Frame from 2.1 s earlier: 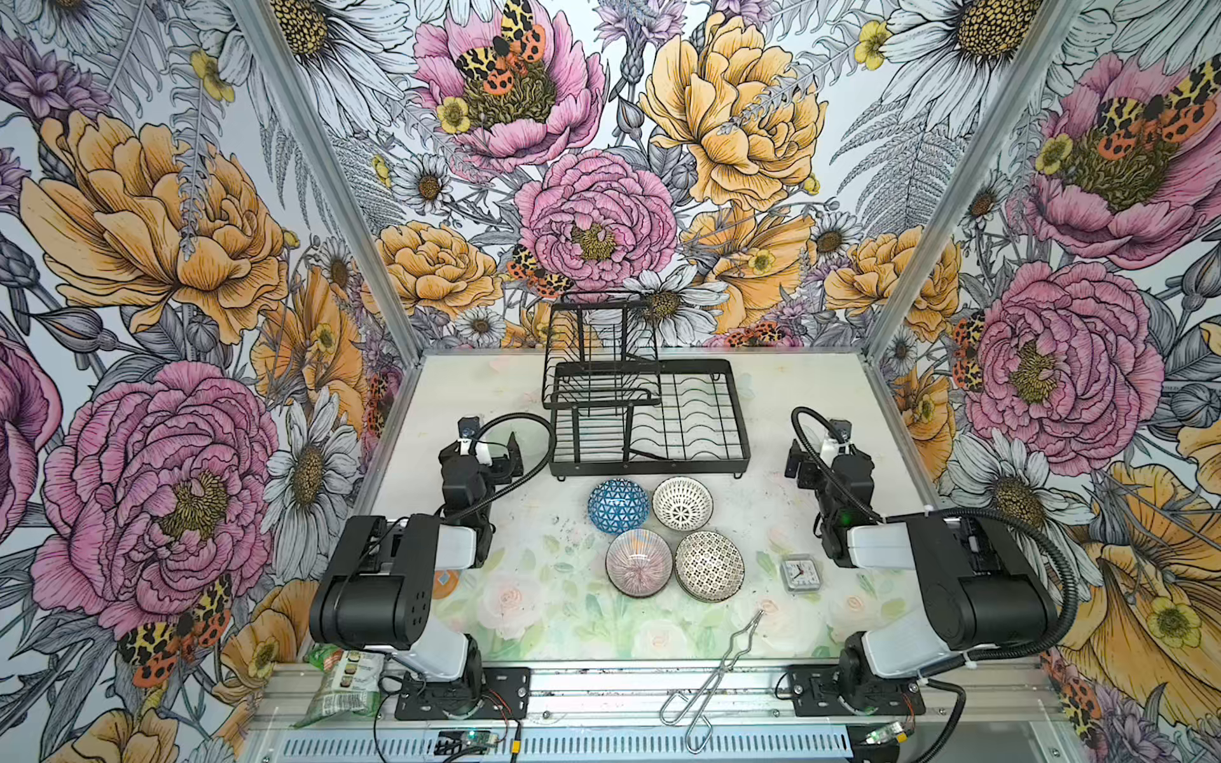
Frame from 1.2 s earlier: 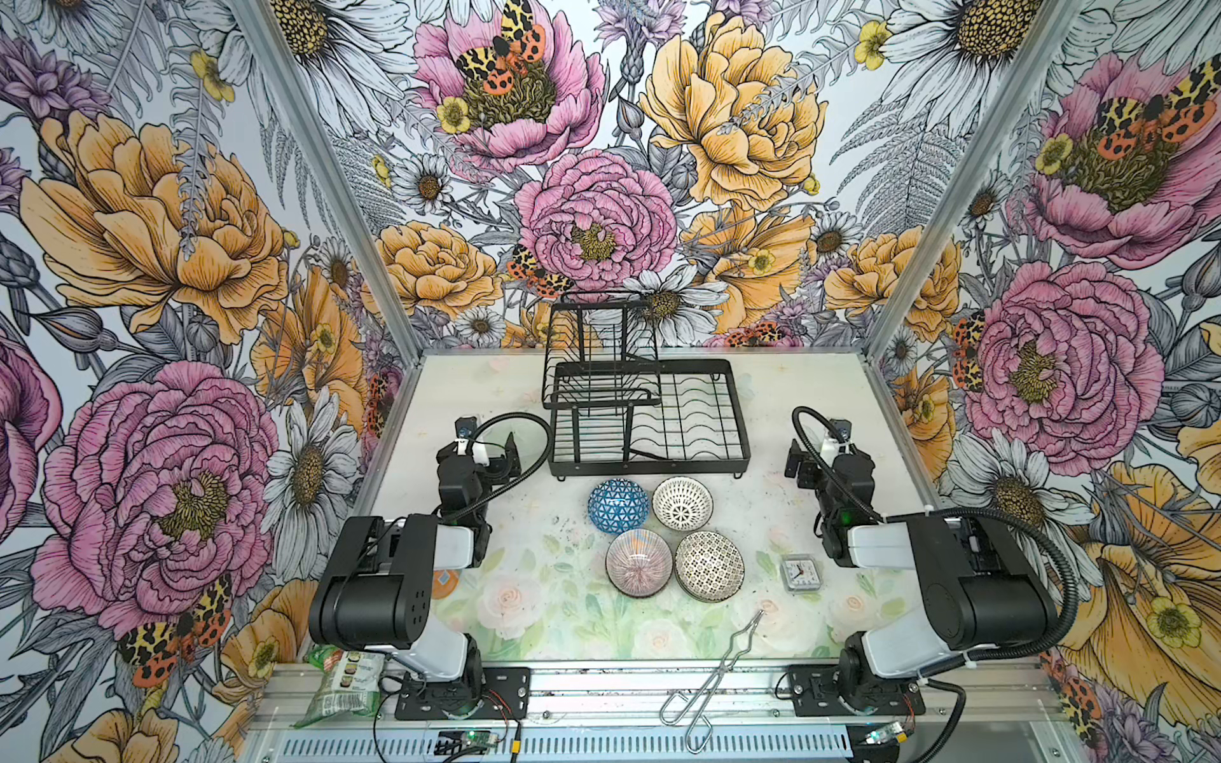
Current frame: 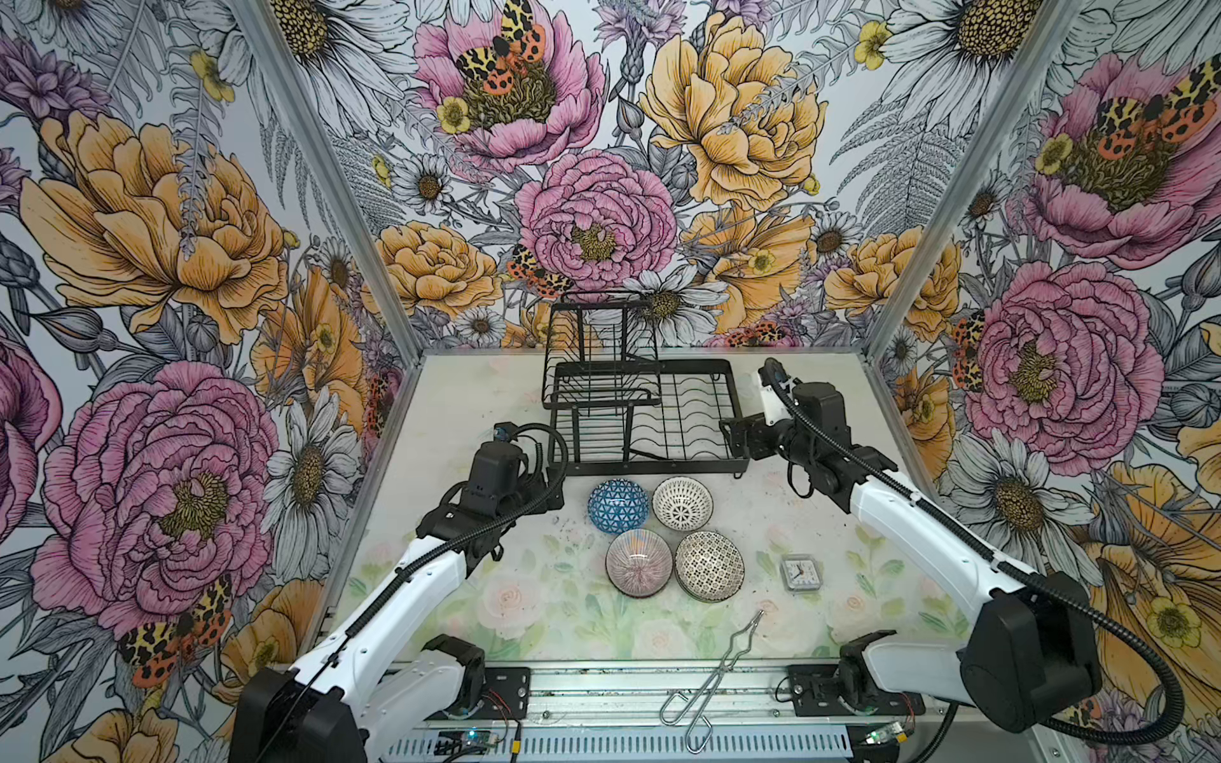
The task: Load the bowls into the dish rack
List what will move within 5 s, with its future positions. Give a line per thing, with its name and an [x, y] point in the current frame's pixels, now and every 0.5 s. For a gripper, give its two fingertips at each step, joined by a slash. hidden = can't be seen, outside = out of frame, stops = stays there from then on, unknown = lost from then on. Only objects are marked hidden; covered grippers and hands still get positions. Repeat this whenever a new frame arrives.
blue patterned bowl: [618, 505] [618, 505] [618, 505] [618, 505] [615, 504] [604, 484] [630, 471] [646, 462] [658, 456] stops
robot's left gripper: [512, 482]/[561, 477] [557, 505]/[601, 501] [574, 510]/[605, 507] [586, 508]/[601, 506] [591, 506]/[594, 506] [575, 482]/[579, 482] [600, 455]/[604, 456] [622, 442]/[625, 443] [633, 442]/[636, 442] [637, 440]/[640, 441] [625, 432]/[665, 444]
robot's right gripper: [721, 424]/[766, 412] [706, 425]/[749, 411] [703, 428]/[746, 414] [703, 428]/[746, 414] [704, 428]/[747, 414] [703, 434]/[745, 419] [687, 455]/[721, 436] [665, 461]/[695, 447] [664, 450]/[681, 445] [672, 446]/[680, 444] [677, 448]/[680, 447]

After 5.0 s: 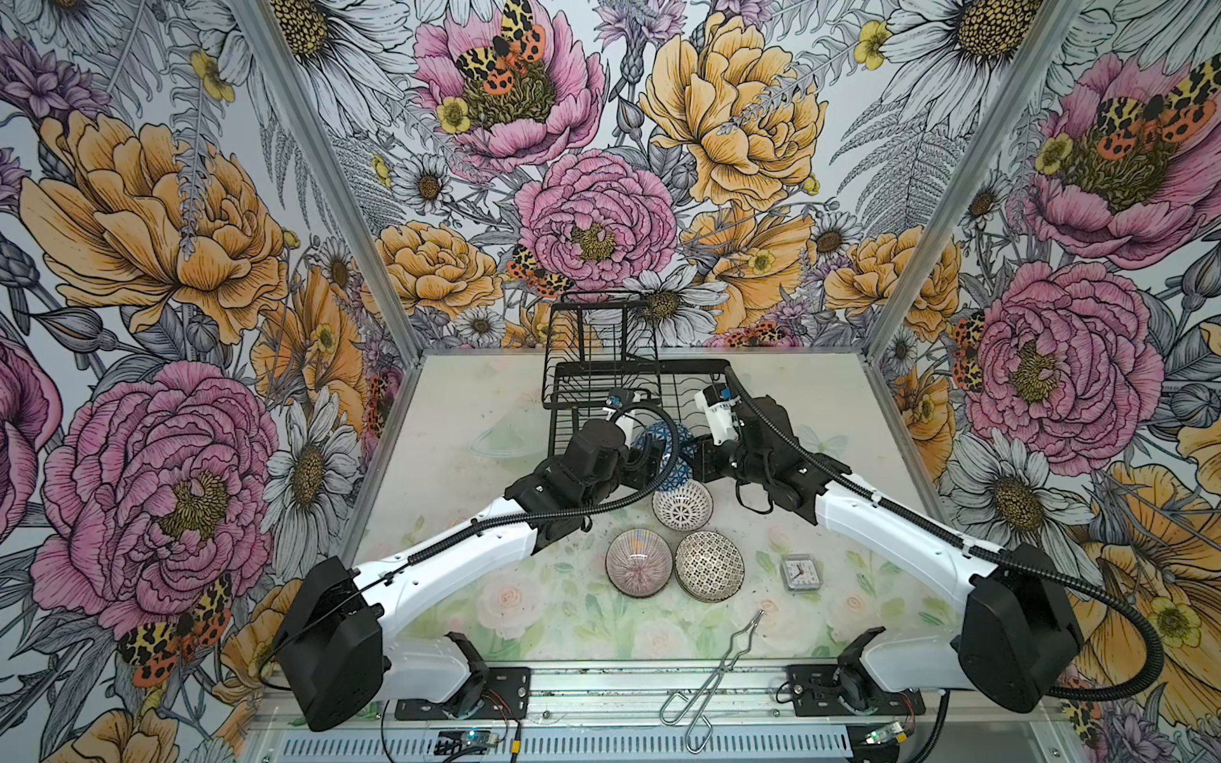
blue patterned bowl: [668, 458] [692, 442] [708, 423] [703, 404] [687, 396] [671, 390] [657, 387] [649, 384] stops
robot's left gripper: [625, 433]/[665, 444] [599, 425]/[650, 438] [595, 433]/[644, 445] [596, 437]/[644, 450] stops
robot's right gripper: [677, 448]/[680, 447] [703, 433]/[706, 432] [737, 402]/[741, 400] [721, 390]/[724, 387] [699, 368]/[700, 366] [681, 366]/[683, 363] [669, 361]/[670, 359] [657, 358]/[659, 356] [655, 357]/[657, 355] stops

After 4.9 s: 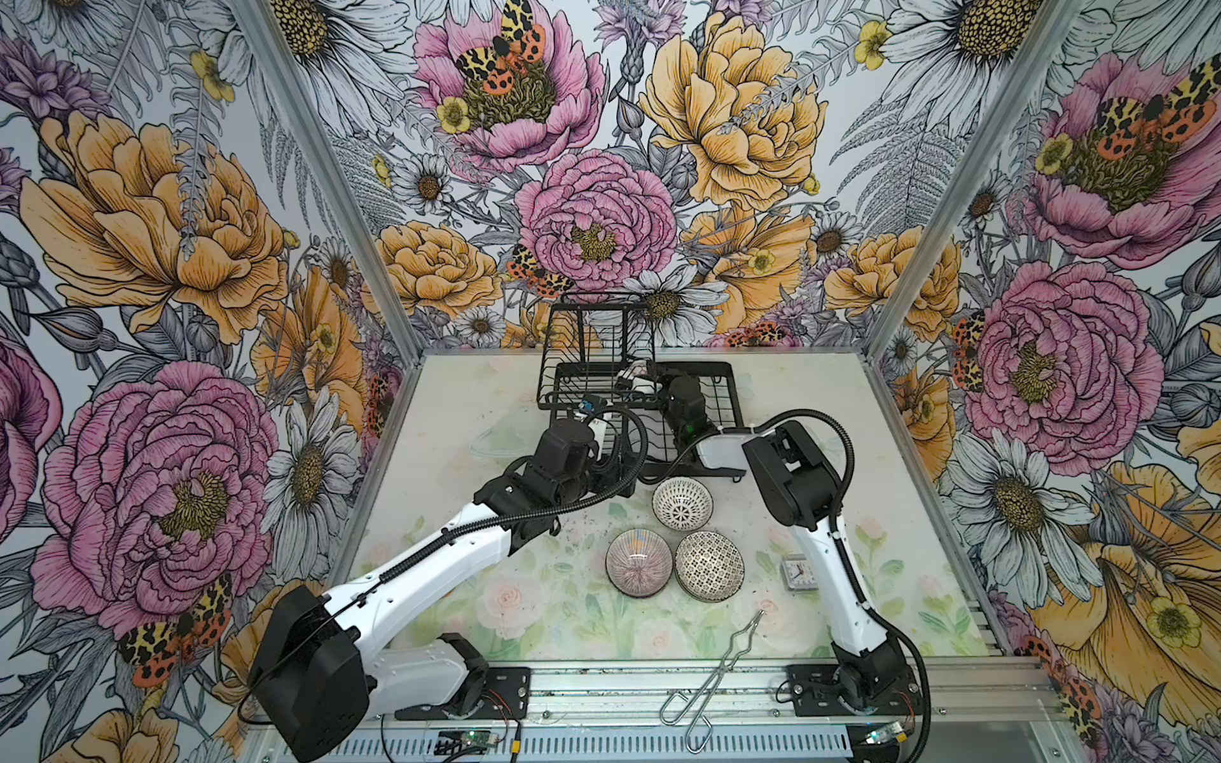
robot's left gripper: [593, 445]/[641, 458] [593, 446]/[641, 459] [590, 447]/[638, 459] [584, 444]/[632, 456] [580, 447]/[628, 458] [595, 464]/[640, 477] [614, 484]/[657, 497] [631, 486]/[673, 500] [634, 488]/[676, 502] [642, 494]/[673, 504] [655, 496]/[670, 501]
robot's right gripper: [649, 363]/[650, 361] [651, 367]/[654, 360] [653, 381]/[671, 348] [676, 399]/[695, 364] [701, 409]/[728, 375] [703, 413]/[746, 385] [709, 423]/[754, 410] stops

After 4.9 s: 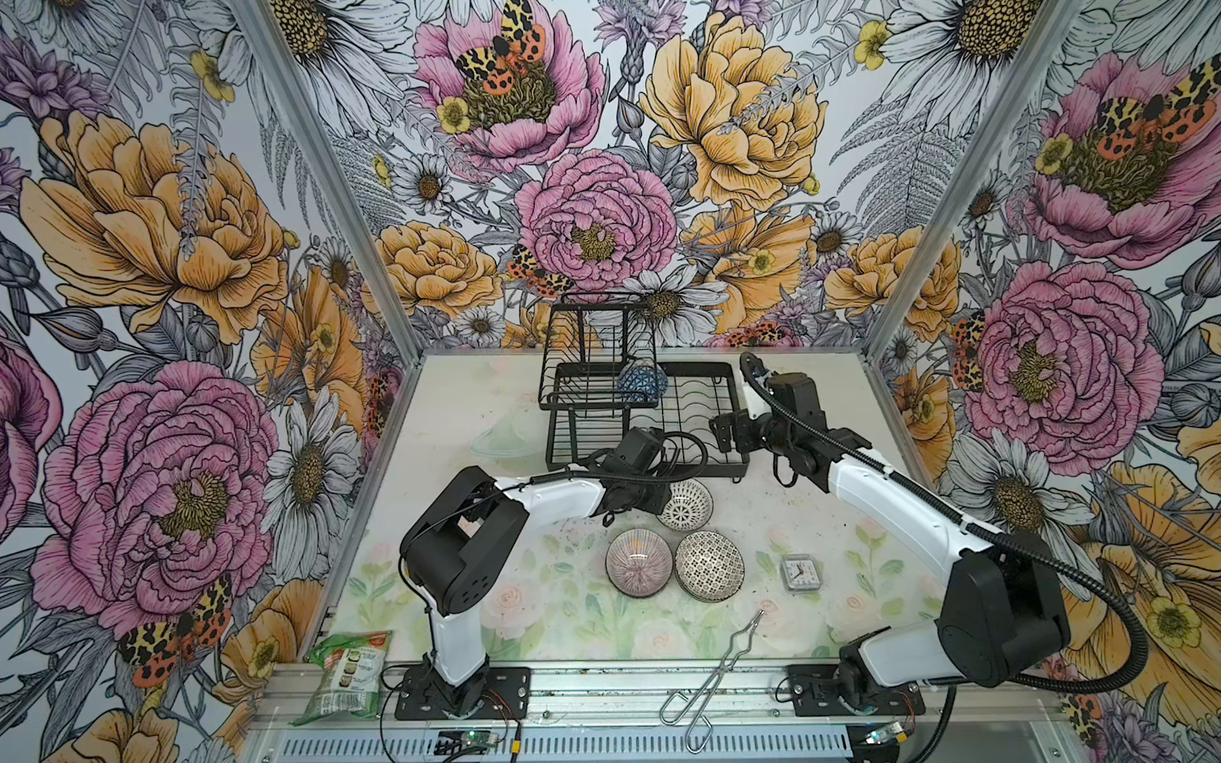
white lattice-patterned bowl: [683, 504] [684, 505] [676, 502] [670, 479] [675, 462] [681, 454] [686, 454] [689, 454] [693, 454] [696, 458] [710, 435]
robot's left gripper: [654, 493]/[671, 498] [664, 497]/[668, 498] [655, 491]/[660, 493] [647, 464]/[652, 465] [644, 446]/[649, 447] [659, 438]/[664, 439] [664, 439]/[669, 440] [666, 439]/[671, 440] [658, 437]/[680, 441] [642, 436]/[691, 447] [623, 439]/[673, 452]
robot's right gripper: [712, 423]/[757, 411] [712, 423]/[757, 412] [715, 422]/[760, 410] [718, 425]/[763, 414] [707, 442]/[747, 427] [693, 443]/[727, 437] [700, 440]/[718, 439] [704, 444]/[710, 443] [709, 444]/[715, 443] [712, 445]/[717, 443] [728, 422]/[734, 420]

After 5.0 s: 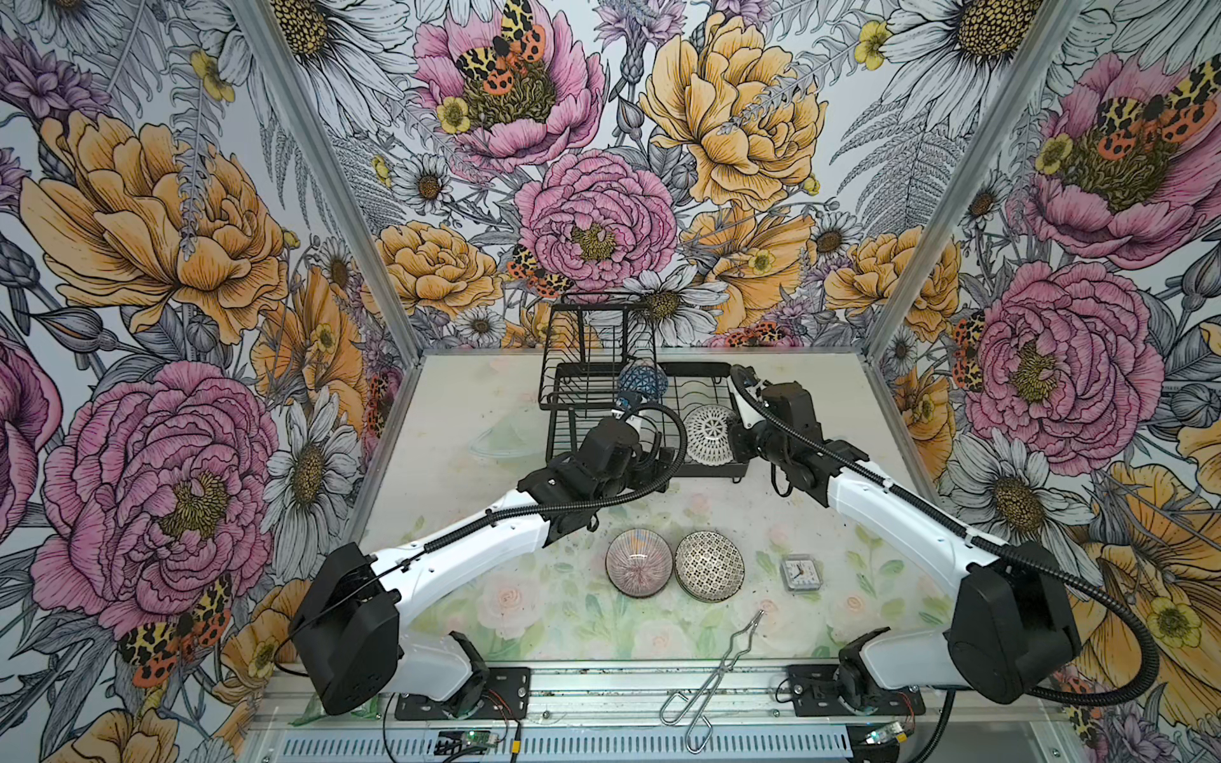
white lattice-patterned bowl: [710, 435] [710, 408] [713, 386] [711, 380] [704, 380] stops
robot's left gripper: [623, 439]/[673, 452] [619, 443]/[668, 457] [617, 442]/[665, 457] [617, 442]/[665, 457] [616, 442]/[665, 457] [615, 441]/[663, 456] [615, 442]/[663, 456] [614, 446]/[661, 461] [608, 446]/[656, 462] [596, 450]/[644, 466] [587, 498]/[635, 514]
robot's right gripper: [728, 422]/[734, 420] [722, 389]/[726, 386] [719, 353]/[722, 349] [713, 351]/[716, 347] [705, 359]/[707, 355] [701, 363]/[703, 359] [702, 366]/[704, 362] [702, 364]/[707, 356] [701, 373]/[726, 341] [706, 397]/[749, 367] [709, 439]/[753, 419]

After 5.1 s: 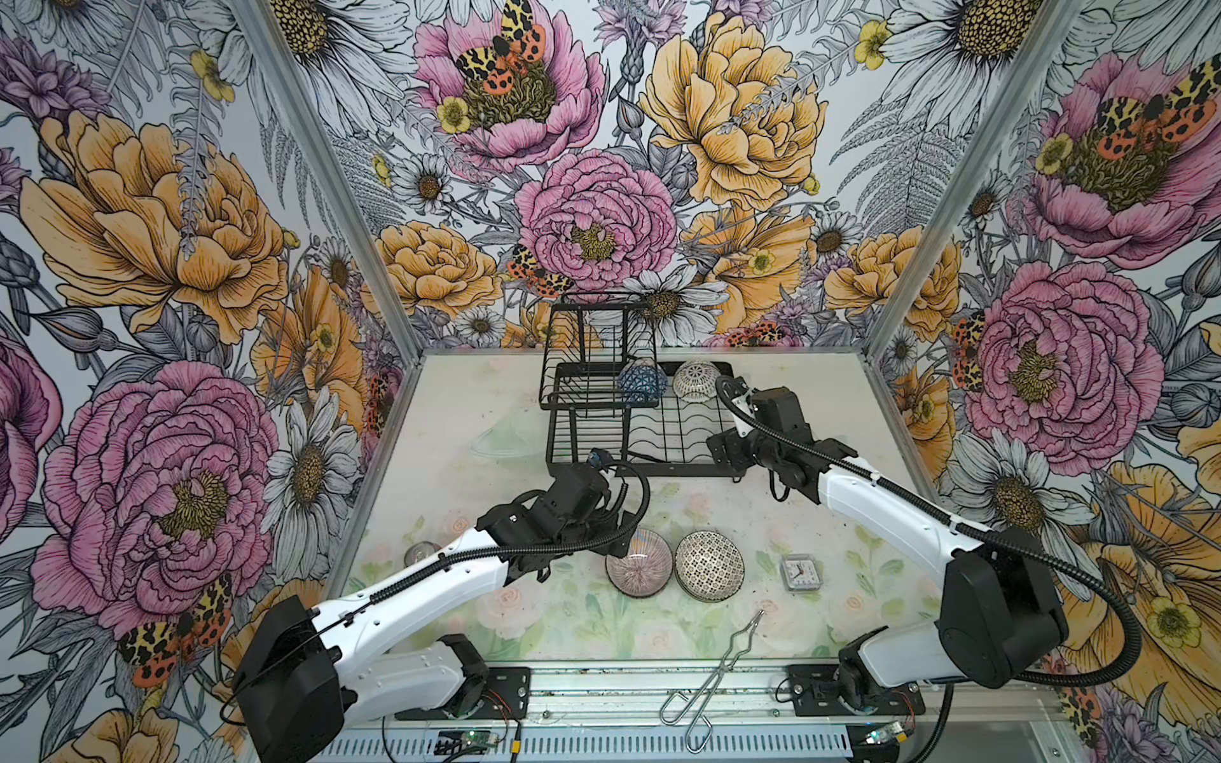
robot's left gripper: [588, 510]/[635, 526] [596, 538]/[621, 546] [607, 538]/[618, 541] [610, 540]/[617, 542] [610, 546]/[616, 549] [610, 548]/[612, 548] [609, 543]/[611, 544] [605, 543]/[615, 547] [607, 545]/[611, 547] [606, 540]/[608, 541] [608, 526]/[611, 527]

